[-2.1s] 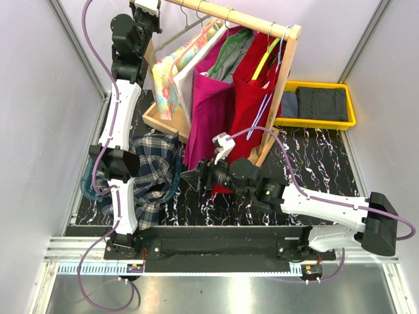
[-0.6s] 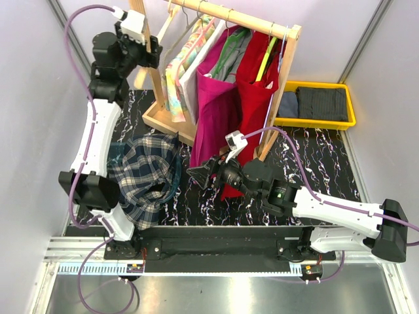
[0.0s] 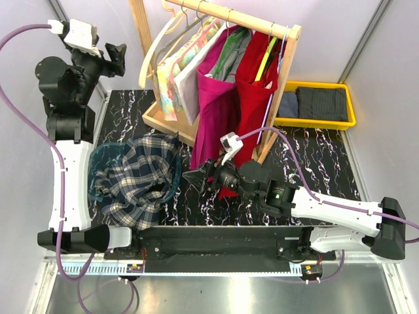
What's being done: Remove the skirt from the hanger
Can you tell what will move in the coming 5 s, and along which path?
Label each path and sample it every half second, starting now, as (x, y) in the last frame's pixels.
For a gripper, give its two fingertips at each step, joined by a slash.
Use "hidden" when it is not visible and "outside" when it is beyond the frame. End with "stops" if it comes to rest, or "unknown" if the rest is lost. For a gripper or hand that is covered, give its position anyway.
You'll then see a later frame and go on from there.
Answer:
floral skirt: (182, 65) (180, 65) (179, 65) (178, 65) (180, 66) (180, 69) (181, 72) (191, 71) (188, 71) (188, 67) (182, 65)
white garment on pink hanger: (196, 71) (192, 70) (191, 70) (192, 70) (195, 69) (195, 70) (196, 71) (204, 66) (202, 68) (199, 68) (194, 70)
robot's left gripper: (99, 37)/(125, 45) (139, 8)/(162, 19) (172, 23)/(188, 30) (171, 33)/(186, 40) (170, 42)/(180, 48) (170, 46)/(180, 52) (163, 45)/(179, 55) (174, 29)/(185, 35) (189, 32)/(200, 37) (189, 41)/(196, 44) (182, 38)/(189, 42)

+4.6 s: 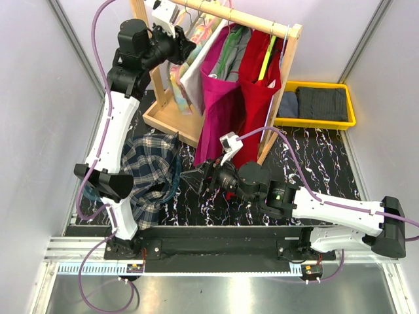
floral skirt: (189, 65) (179, 64) (181, 66) (184, 66) (187, 66) (189, 64) (187, 65) (179, 67) stops
robot's left gripper: (188, 41)/(194, 44) (181, 38)/(189, 42) (179, 34)/(187, 37) (178, 37)/(185, 39) (182, 41)/(184, 42) (187, 48)/(190, 50) (189, 51)/(189, 51) (182, 39)/(194, 47) (182, 33)/(194, 41) (181, 32)/(192, 39) (175, 29)/(187, 36)

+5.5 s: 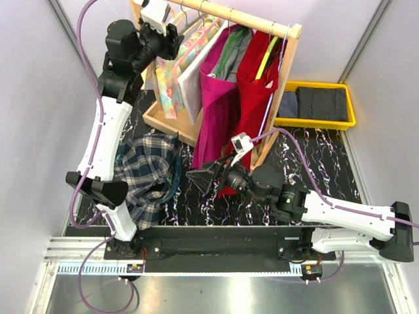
floral skirt: (181, 66) (183, 67) (185, 68) (181, 68) (173, 69) (171, 72) (182, 67) (185, 66) (182, 65) (181, 61) (157, 75)
grey hanger: (184, 36) (188, 35) (191, 35) (189, 35) (185, 36) (184, 38) (187, 38) (187, 39) (188, 38) (180, 28) (151, 40)
robot's left gripper: (170, 29)/(183, 36) (178, 44)/(189, 51) (179, 46)/(188, 52) (176, 42)/(185, 48) (158, 15)/(169, 20) (163, 25)/(173, 31) (171, 47)/(183, 58) (175, 60)/(176, 61) (174, 54)/(175, 54) (167, 44)/(168, 44) (135, 70)/(136, 70)

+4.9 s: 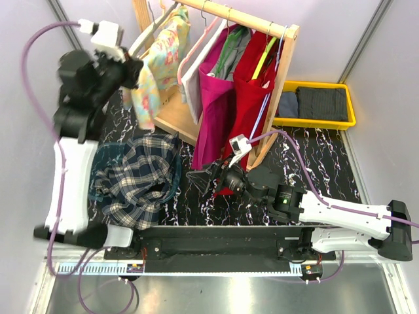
floral skirt: (158, 67) (150, 112) (139, 142) (134, 153) (136, 154) (138, 160) (150, 155) (155, 152) (153, 157) (150, 161) (152, 158)
grey hanger: (155, 34) (134, 72) (128, 112) (125, 121) (127, 123) (131, 127) (137, 124) (138, 126) (135, 134) (130, 144) (129, 138)
magenta garment: (215, 103) (216, 105) (218, 107) (215, 108) (212, 107) (209, 107) (209, 105) (209, 105) (208, 104) stops
robot's left gripper: (141, 61)/(142, 61) (110, 114)/(111, 114) (110, 142)/(111, 143) (101, 152)/(102, 153) (105, 152)/(106, 153) (109, 158)/(110, 158) (109, 162)/(110, 162) (118, 145)/(131, 154) (138, 141)/(140, 143) (136, 137)/(136, 137) (123, 135)/(130, 140)
robot's right gripper: (188, 174)/(202, 166) (183, 165)/(198, 154) (188, 147)/(195, 130) (153, 120)/(160, 121) (159, 110)/(155, 112) (151, 97)/(148, 102) (149, 91)/(149, 92) (149, 91)/(149, 92) (146, 92)/(147, 92) (128, 105)/(129, 105) (130, 113)/(131, 113)

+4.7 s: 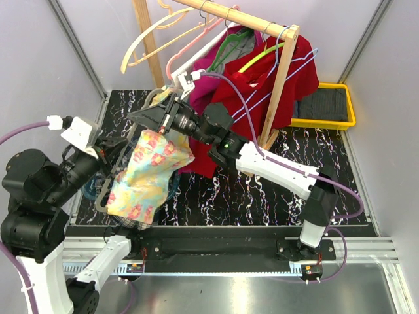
floral skirt: (149, 164) (155, 149) (159, 141) (159, 142) (155, 145) (149, 150) (122, 132) (109, 124) (115, 130) (129, 127) (150, 121)
grey hanger: (128, 148) (131, 129) (136, 121) (137, 120) (132, 122) (126, 130) (91, 123) (73, 121) (76, 126) (84, 127) (100, 126)
robot's left gripper: (129, 137)/(129, 137) (117, 134)/(137, 147) (125, 144)/(125, 144) (131, 142)/(131, 142) (129, 134)/(136, 137) (132, 131)/(133, 131) (94, 121)/(94, 121) (78, 123)/(79, 123) (80, 129)/(81, 129) (85, 129)/(85, 129) (110, 130)/(110, 130)
robot's right gripper: (129, 115)/(130, 115) (133, 93)/(134, 93) (137, 87)/(137, 87) (137, 82)/(137, 82) (128, 81)/(128, 82) (123, 87)/(123, 87) (142, 128)/(151, 121) (150, 141)/(160, 131) (143, 143)/(154, 134) (149, 136)/(150, 135) (175, 117)/(175, 117)

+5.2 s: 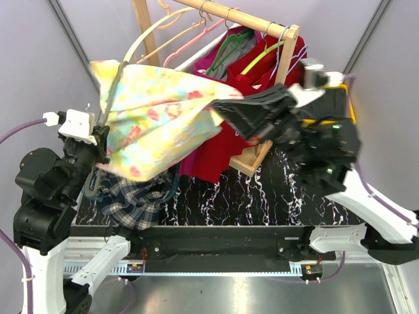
floral skirt: (159, 118) (283, 185) (137, 150) (102, 175) (113, 180) (122, 182) stops
grey hanger: (107, 126) (74, 128) (18, 173) (19, 144) (97, 151) (120, 158) (126, 159) (126, 156) (126, 151) (127, 148) (130, 135)
red garment: (249, 102) (249, 105) (249, 107) (249, 107) (249, 106) (257, 115) (266, 117) (260, 102) (254, 96) (253, 98) (251, 104)
magenta garment: (205, 105) (206, 106) (210, 107) (213, 106) (214, 105) (216, 106) (215, 107) (219, 104) (219, 104) (216, 105) (212, 107)
robot's left gripper: (108, 125)/(108, 125) (75, 128)/(76, 128) outside (20, 147)/(21, 147) (107, 147)/(108, 147) (131, 148)/(132, 148) (134, 156)/(134, 157) (133, 148)/(134, 148) (131, 146)/(132, 146) (130, 145)/(132, 146) (121, 147)/(122, 148)
robot's right gripper: (213, 99)/(213, 99) (223, 91)/(223, 91) (92, 92)/(92, 92) (106, 153)/(106, 153) (147, 177)/(149, 176) (162, 180)/(180, 168) (167, 143)/(181, 132) (143, 144)/(151, 144) (131, 127)/(135, 130) (127, 126)/(128, 126) (129, 107)/(130, 107)

